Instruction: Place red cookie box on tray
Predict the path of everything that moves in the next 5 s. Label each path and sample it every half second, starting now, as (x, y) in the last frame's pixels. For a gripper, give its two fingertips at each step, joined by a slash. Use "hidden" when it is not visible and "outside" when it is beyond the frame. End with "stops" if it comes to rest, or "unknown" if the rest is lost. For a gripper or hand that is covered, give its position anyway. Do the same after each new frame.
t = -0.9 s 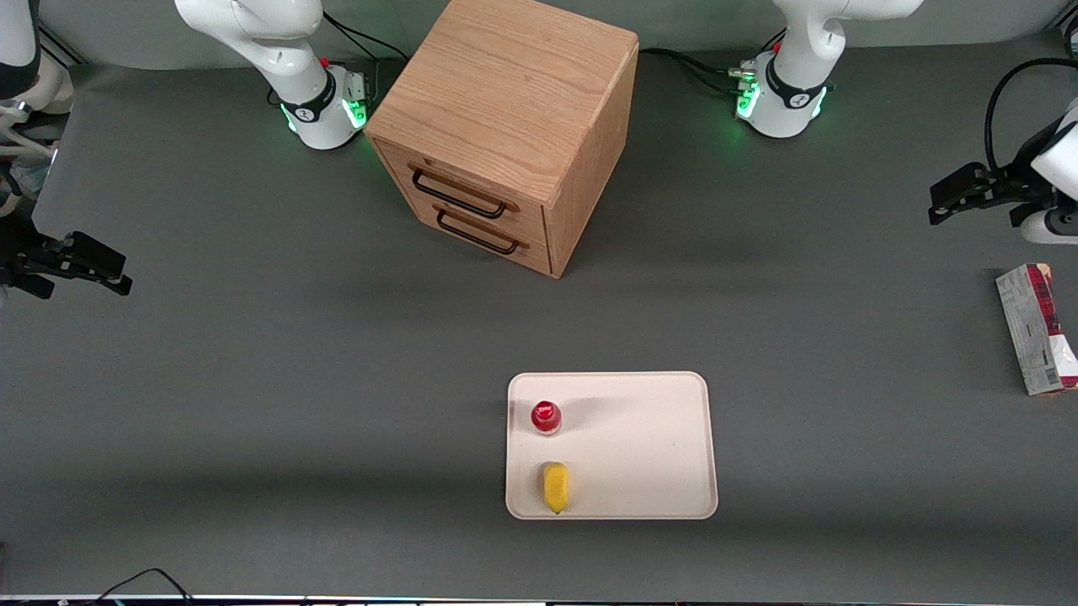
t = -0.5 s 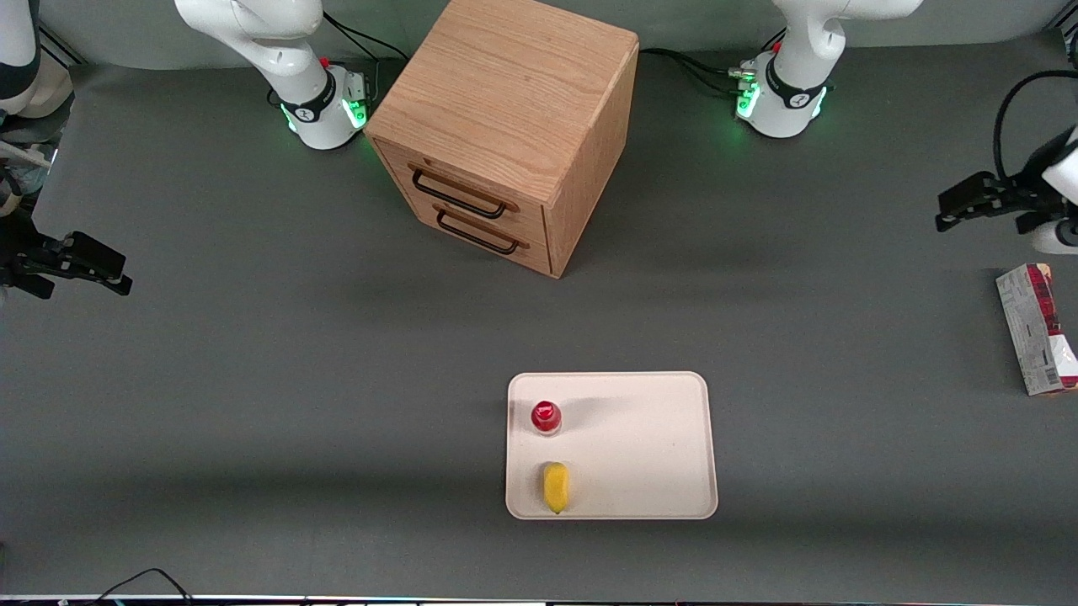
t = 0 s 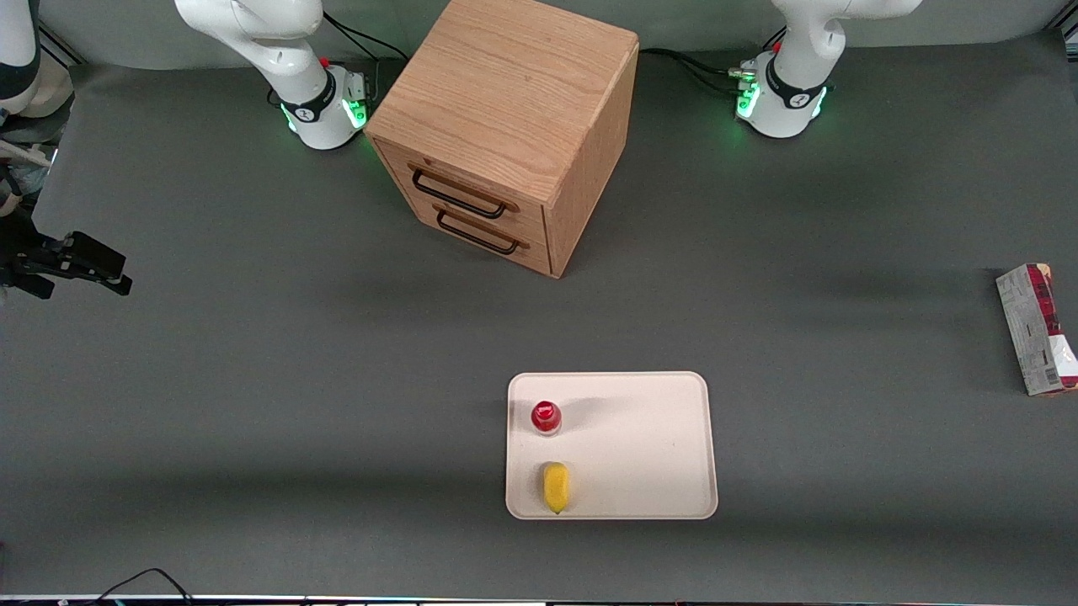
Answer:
red and white cookie box: (1038, 330) (1038, 330) (1038, 330) (1038, 330) (1038, 331) (1025, 340) (973, 360) (922, 379) (807, 410) (703, 438) (697, 443)
gripper: outside outside (1045, 318)/outside (1022, 317)/(1072, 317) (1026, 325)/(1053, 326) (1033, 341)/(1035, 341) (1052, 358)/(1056, 358) (932, 381)/(935, 381) (749, 393)/(752, 393) (696, 440)/(699, 440) (691, 445)/(697, 445)

